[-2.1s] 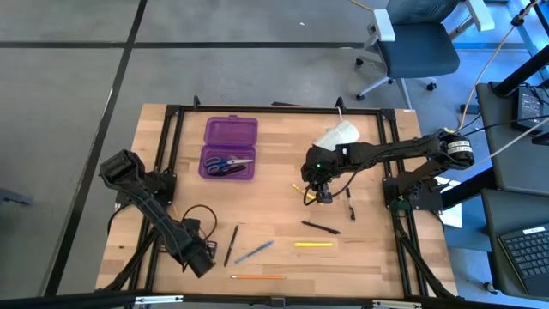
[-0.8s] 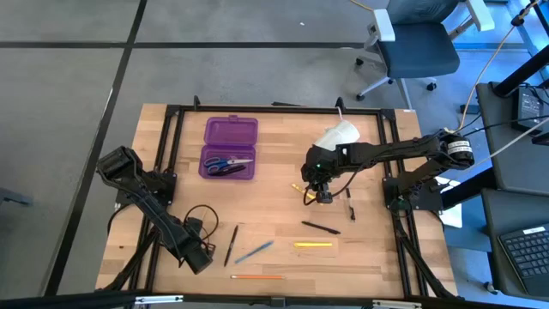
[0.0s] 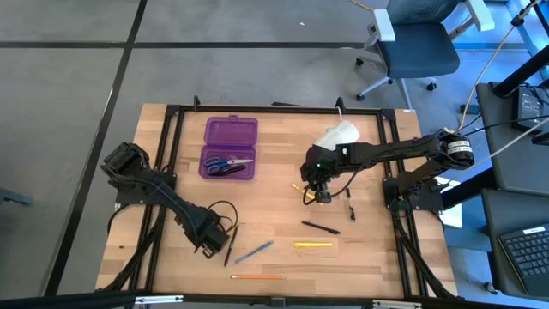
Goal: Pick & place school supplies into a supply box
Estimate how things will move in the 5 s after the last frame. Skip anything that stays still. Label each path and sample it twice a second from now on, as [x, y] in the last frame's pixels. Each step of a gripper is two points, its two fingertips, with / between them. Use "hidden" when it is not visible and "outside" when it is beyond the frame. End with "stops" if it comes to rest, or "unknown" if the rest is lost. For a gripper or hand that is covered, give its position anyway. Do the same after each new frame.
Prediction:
yellow wooden pencil: [197, 223] [206, 199] [213, 183] [220, 173] [224, 169] [226, 168] stops
robot's left gripper: [200, 236]/[200, 237] [214, 210]/[214, 210] [207, 182]/[207, 182] [206, 167]/[206, 167] [205, 167]/[205, 168] [204, 167]/[205, 170] [221, 157]/[223, 161] [240, 161]/[241, 165] stops
robot's right gripper: [304, 189]/[303, 182] [305, 189]/[304, 182] [306, 189]/[305, 182] [306, 189]/[305, 182] [305, 189]/[305, 183] [305, 189]/[305, 182] [311, 189]/[312, 183] [313, 194]/[316, 188] [316, 202]/[318, 197] [317, 205]/[319, 200] [314, 203]/[318, 196]

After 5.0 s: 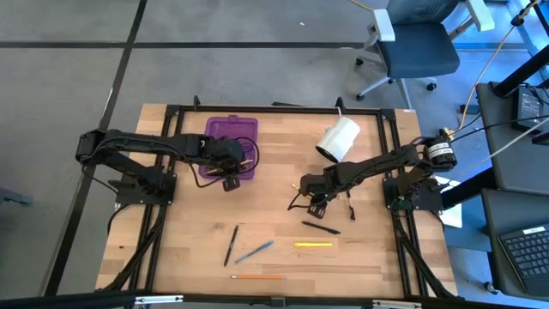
yellow highlighter: [307, 194] [307, 194] [307, 194] [282, 183] [267, 174] [260, 169] [259, 169] [259, 170] [258, 167] [248, 160] [226, 161]
robot's left gripper: [240, 165]/[241, 169] [241, 165]/[242, 169] [256, 170]/[256, 174] [255, 174]/[254, 178] [256, 166]/[256, 174] [256, 166]/[255, 174] [254, 161]/[253, 169] [257, 164]/[256, 169] [258, 166]/[258, 167] [251, 156]/[251, 157] [231, 156]/[231, 157]
robot's right gripper: [314, 203]/[318, 196] [316, 204]/[319, 198] [317, 199]/[319, 196] [292, 196]/[293, 193] [273, 176]/[275, 173] [265, 176]/[266, 173] [264, 179]/[264, 175] [263, 178]/[264, 175] [268, 186]/[269, 181] [302, 188]/[304, 183] [304, 191]/[306, 185]

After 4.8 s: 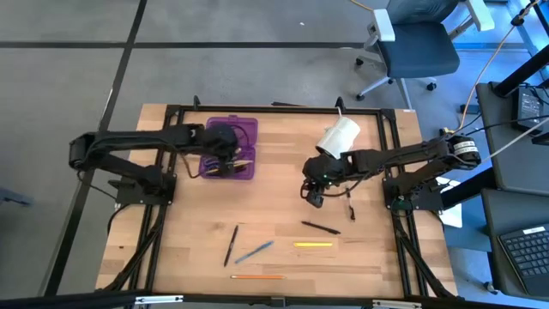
black pen with clear barrel: [350, 203] [350, 203] [350, 203] [351, 203] [352, 203] [335, 196] [289, 181] [275, 175] [267, 172] [252, 166] [235, 161]
robot's left gripper: [236, 153]/[237, 154] [232, 159]/[232, 160] [231, 160]/[232, 164] [231, 156]/[231, 160] [232, 145]/[233, 149] [250, 150]/[251, 153] [252, 158]/[250, 166] [257, 164]/[253, 173] [270, 165]/[268, 172] [269, 164]/[269, 165] [257, 159]/[257, 160]
robot's right gripper: [303, 188]/[305, 183] [310, 203]/[312, 198] [343, 203]/[349, 200] [349, 210]/[355, 208] [352, 208]/[354, 206] [339, 202]/[341, 201] [286, 188]/[287, 185] [271, 177]/[271, 174] [266, 175]/[266, 173] [266, 178]/[267, 175] [288, 192]/[290, 184]

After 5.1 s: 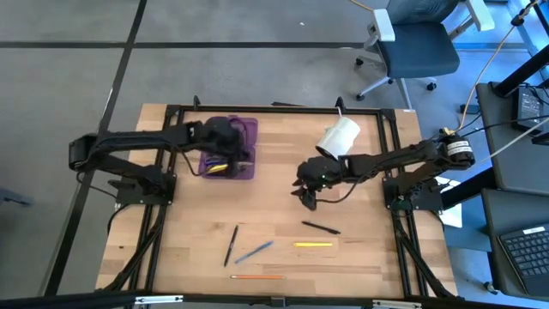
solid black pen: [321, 227] [321, 227] [321, 227] [321, 227] [321, 227] [319, 225] [315, 219] [311, 214] [307, 199] [285, 182] [273, 178]
robot's left gripper: [250, 157]/[250, 158] [239, 160]/[239, 161] [232, 162]/[233, 164] [232, 161]/[232, 165] [233, 156]/[234, 161] [234, 152]/[235, 157] [234, 152]/[235, 157] [239, 145]/[240, 150] [257, 155]/[257, 161] [265, 175]/[263, 181] [272, 172]/[269, 181]
robot's right gripper: [292, 194]/[293, 186] [301, 211]/[302, 204] [315, 222]/[316, 214] [325, 232]/[326, 223] [327, 228]/[329, 219] [331, 237]/[333, 227] [332, 233]/[333, 229] [327, 228]/[327, 225] [314, 203]/[315, 201] [289, 186]/[290, 184] [277, 182]/[277, 180]

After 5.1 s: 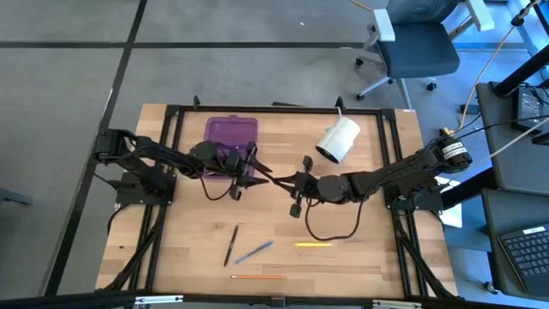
solid black pen: [271, 178] [269, 174] [260, 164] [232, 159] [225, 163] stops
yellow highlighter: [313, 245] [313, 245] [313, 245] [313, 245] [313, 245] [313, 245] [313, 245] [313, 244] [314, 243] [312, 238] [305, 218]
robot's left gripper: [272, 172]/[269, 180] [271, 173]/[271, 174] [271, 162]/[271, 163] [238, 155]/[238, 156] [225, 161]/[225, 162] [223, 163]/[224, 165] [223, 161]/[223, 164] [223, 161]/[223, 164] [222, 161]/[222, 164] [226, 152]/[227, 155] [253, 153]/[253, 157]
robot's right gripper: [275, 182]/[276, 179] [274, 183]/[275, 180] [285, 192]/[287, 181] [308, 201]/[312, 191] [319, 229]/[320, 219] [318, 229]/[319, 218] [313, 241]/[313, 230] [310, 250]/[309, 238] [309, 242]/[309, 237] [309, 241]/[309, 238] [305, 228]/[305, 225]

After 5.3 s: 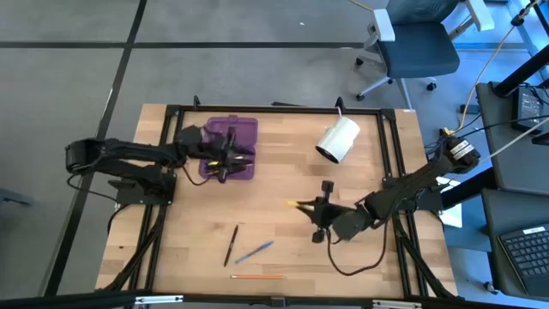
yellow highlighter: [301, 206] [289, 197] [277, 188] [269, 182] [266, 181] [267, 182] [239, 166] [224, 161] stops
robot's left gripper: [255, 155]/[253, 162] [266, 180]/[262, 188] [268, 178]/[265, 187] [267, 178]/[264, 187] [267, 179]/[266, 183] [267, 179]/[266, 182] [256, 162]/[257, 164] [228, 153]/[229, 155] [231, 159]/[232, 162] [229, 158]/[231, 163] [239, 159]/[243, 165]
robot's right gripper: [297, 206]/[298, 203] [275, 186]/[276, 183] [272, 184]/[272, 181] [268, 183]/[269, 180] [267, 183]/[268, 179] [267, 187]/[270, 177] [287, 198]/[291, 183] [288, 199]/[291, 184] [290, 205]/[293, 191] [300, 205]/[303, 191] [316, 210]/[316, 195]

